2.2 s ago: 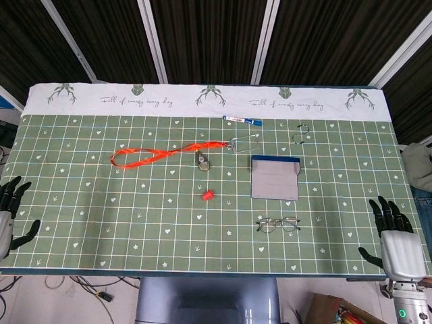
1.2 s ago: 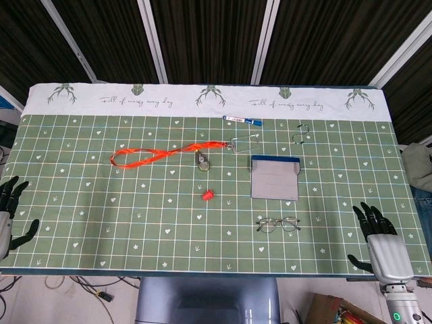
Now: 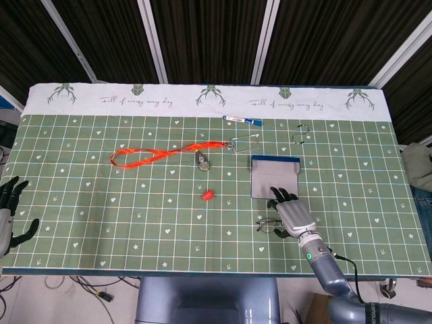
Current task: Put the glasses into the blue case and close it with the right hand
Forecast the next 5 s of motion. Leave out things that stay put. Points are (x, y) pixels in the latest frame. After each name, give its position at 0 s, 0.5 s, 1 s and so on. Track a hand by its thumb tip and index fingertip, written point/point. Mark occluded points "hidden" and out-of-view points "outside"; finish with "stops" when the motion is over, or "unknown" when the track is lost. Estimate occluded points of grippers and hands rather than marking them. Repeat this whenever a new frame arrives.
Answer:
wire-rimmed glasses: (278, 224) (278, 224) (278, 224) (278, 220) (274, 207) (273, 186) (274, 176) (275, 170) stops
right robot hand: (275, 230)/(268, 207) (277, 227)/(273, 213) (278, 224)/(277, 216) (277, 219)/(277, 215) (275, 208)/(274, 203) (273, 187)/(273, 183) (274, 177)/(274, 173) (276, 171)/(276, 167) (276, 173)/(275, 166) (274, 179)/(273, 162) (279, 196)/(275, 165)

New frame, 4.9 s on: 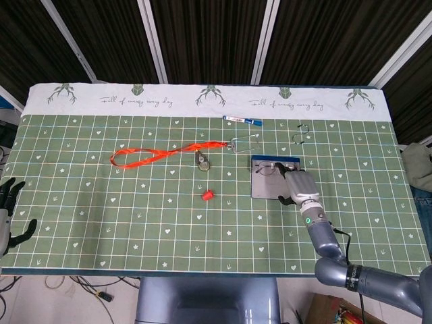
right robot hand: (279, 196)/(275, 165) (280, 196)/(275, 167) (282, 192)/(276, 167) (283, 191)/(277, 166) (281, 184)/(276, 163) (280, 184)/(276, 161) (282, 201)/(278, 167) (282, 206)/(278, 177) (278, 204)/(275, 178) (276, 200)/(274, 179) (277, 198)/(274, 179)

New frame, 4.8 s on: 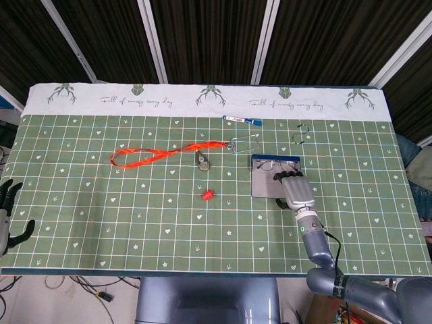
wire-rimmed glasses: (277, 165) (277, 165) (277, 165) (277, 161) (277, 159) (277, 159) (277, 159) (273, 163) (266, 171) (263, 176) hidden
blue glasses case: (275, 176) (275, 176) (275, 176) (275, 170) (275, 164) (275, 162) (275, 162) (271, 165) (266, 171) (263, 176) (263, 177)
right robot hand: (277, 199)/(274, 180) (277, 198)/(275, 179) (276, 196)/(274, 180) (275, 190)/(274, 176) (276, 180)/(275, 168) (277, 175)/(277, 166) (276, 173)/(277, 170) (272, 176)/(273, 173) (269, 182)/(269, 179) (270, 182)/(270, 178) (269, 177)/(269, 172)

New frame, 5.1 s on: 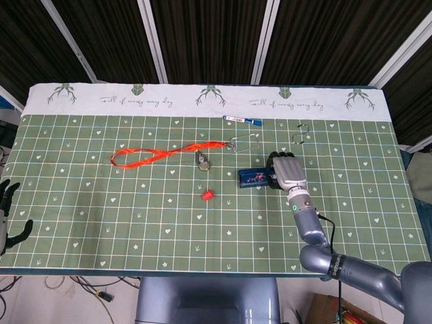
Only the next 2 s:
right robot hand: (269, 176)/(269, 171) (271, 174)/(267, 166) (263, 176)/(259, 152) (269, 173)/(257, 140) (293, 190)/(294, 144)

